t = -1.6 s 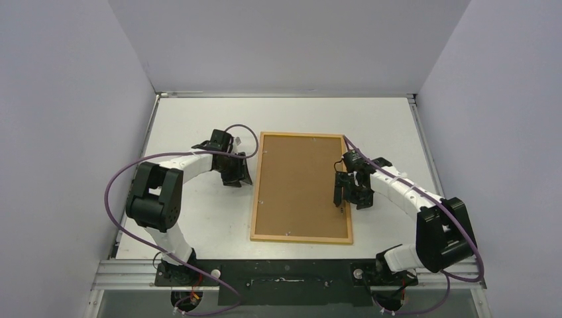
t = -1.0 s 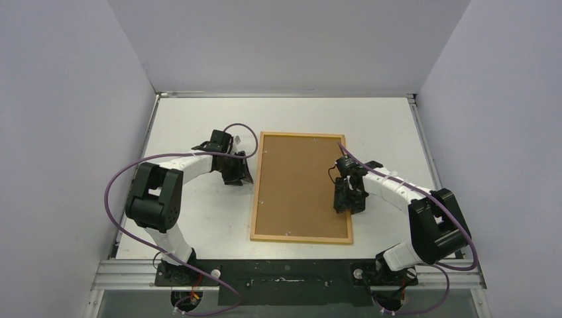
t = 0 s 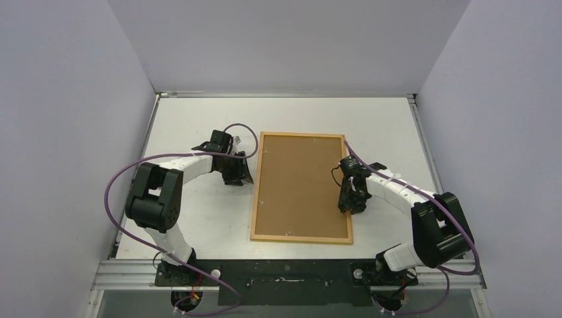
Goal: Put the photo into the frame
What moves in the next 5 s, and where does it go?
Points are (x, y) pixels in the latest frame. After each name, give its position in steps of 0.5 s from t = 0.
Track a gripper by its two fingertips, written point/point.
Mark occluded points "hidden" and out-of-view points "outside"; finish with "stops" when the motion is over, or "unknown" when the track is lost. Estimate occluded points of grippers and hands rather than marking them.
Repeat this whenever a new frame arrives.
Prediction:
yellow wooden picture frame: (302, 185) (301, 185) (300, 184) (299, 184) (302, 180) (309, 164) (305, 169) (300, 171) (304, 170) (309, 170) (310, 170)
robot's left gripper: (243, 183)/(252, 181) (243, 184)/(253, 181) (233, 179)/(249, 176) (210, 171)/(233, 164) (208, 176)/(227, 164) (222, 182)/(241, 171) (232, 179)/(246, 171) (233, 168)/(241, 164) (240, 157)/(244, 156) (250, 147)/(254, 146) (252, 147)/(256, 146)
robot's right gripper: (342, 211)/(351, 213) (343, 210)/(350, 212) (340, 190)/(353, 193) (342, 180)/(347, 182) (344, 180)/(349, 183) (346, 184)/(350, 188) (330, 198)/(333, 203) (322, 190)/(332, 206) (284, 160)/(294, 165) (260, 161)/(265, 164) (258, 161)/(260, 162)

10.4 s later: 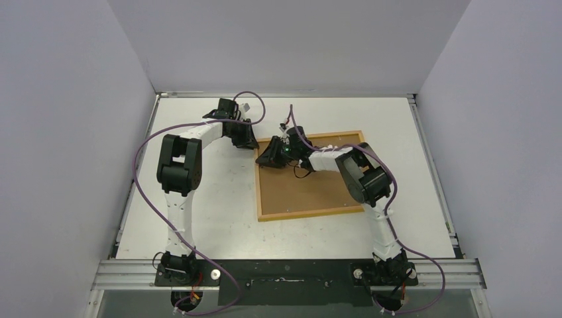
robot's left gripper: (254, 149)/(258, 148) (255, 148)/(258, 148) (255, 148)/(258, 148) (255, 148)/(258, 148) (255, 148)/(258, 147) (254, 148)/(259, 147) (251, 140)/(261, 137) (260, 126)/(269, 125) (268, 139)/(276, 140) (262, 151)/(266, 150) (257, 155)/(261, 154)
robot's right gripper: (257, 161)/(261, 163) (260, 161)/(264, 163) (257, 163)/(260, 165) (256, 164)/(259, 165) (256, 164)/(259, 165) (257, 161)/(262, 163) (299, 141)/(306, 146) (345, 168)/(364, 180) (344, 209)/(364, 221) (338, 197)/(355, 211) (347, 194)/(366, 207)

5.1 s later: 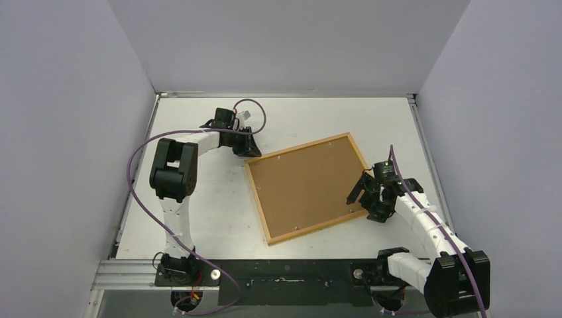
yellow wooden picture frame: (312, 185) (312, 185) (311, 179) (314, 181) (314, 181) (314, 181) (314, 181) (314, 181) (314, 179) (311, 174) (309, 170)
robot's left gripper: (257, 155)/(260, 154) (256, 156)/(259, 155) (250, 168)/(254, 167) (249, 193)/(253, 192) (230, 184)/(241, 181) (222, 188)/(235, 183) (219, 196)/(233, 191) (218, 197)/(232, 192) (218, 197)/(236, 191) (232, 189)/(250, 183) (243, 179)/(254, 173)
robot's right gripper: (348, 203)/(368, 217) (344, 203)/(362, 219) (345, 183)/(366, 194) (343, 160)/(367, 164) (294, 146)/(313, 151) (271, 156)/(286, 161) (272, 160)/(281, 163) (272, 161)/(279, 163) (274, 162)/(278, 163) (271, 155)/(275, 157) (268, 147)/(272, 148)

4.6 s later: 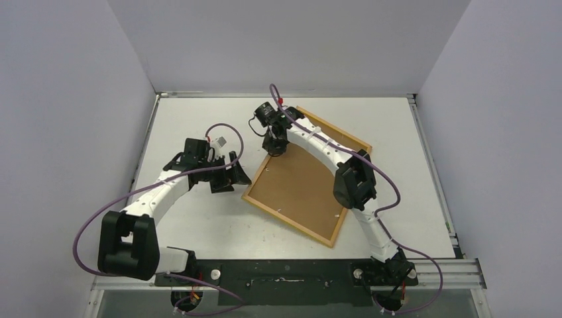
yellow wooden picture frame: (311, 173) (309, 169) (309, 166) (310, 164) (309, 163) (303, 158) (286, 145) (271, 136) (268, 134) (272, 134) (282, 134)
robot's left gripper: (234, 188)/(251, 182) (246, 178)/(255, 172) (255, 176)/(258, 173) (257, 175)/(261, 171) (261, 172)/(263, 171) (257, 163)/(260, 162) (241, 138)/(246, 139) (234, 128)/(240, 130) (241, 126)/(246, 131) (253, 132)/(258, 137) (262, 136)/(267, 141)
robot's right gripper: (270, 151)/(274, 152) (268, 147)/(272, 148) (269, 142)/(273, 144) (267, 142)/(272, 144) (268, 140)/(272, 142) (283, 112)/(297, 122) (308, 101)/(321, 111) (305, 103)/(325, 119) (291, 97)/(306, 117) (284, 97)/(297, 119) (296, 108)/(309, 126)

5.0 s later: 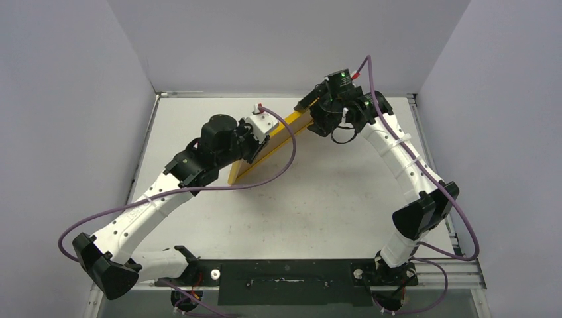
yellow wooden picture frame: (283, 134) (291, 136) (294, 139) (296, 149) (293, 158) (285, 161) (275, 164) (276, 166) (276, 166) (278, 167) (286, 172)
robot's left gripper: (263, 136)/(267, 142) (271, 145)/(276, 151) (273, 148)/(285, 161) (271, 135)/(289, 148) (242, 148)/(262, 150) (227, 174)/(246, 170) (217, 186)/(236, 179) (207, 194)/(227, 185) (209, 205)/(230, 193) (214, 195)/(234, 184) (219, 173)/(238, 163)
robot's right gripper: (297, 109)/(309, 127) (301, 121)/(308, 130) (307, 127)/(312, 133) (321, 137)/(326, 141) (326, 156)/(331, 160) (310, 162)/(313, 167) (304, 166)/(313, 176) (331, 162)/(348, 174) (329, 126)/(346, 136) (320, 128)/(334, 135) (335, 152)/(349, 160)

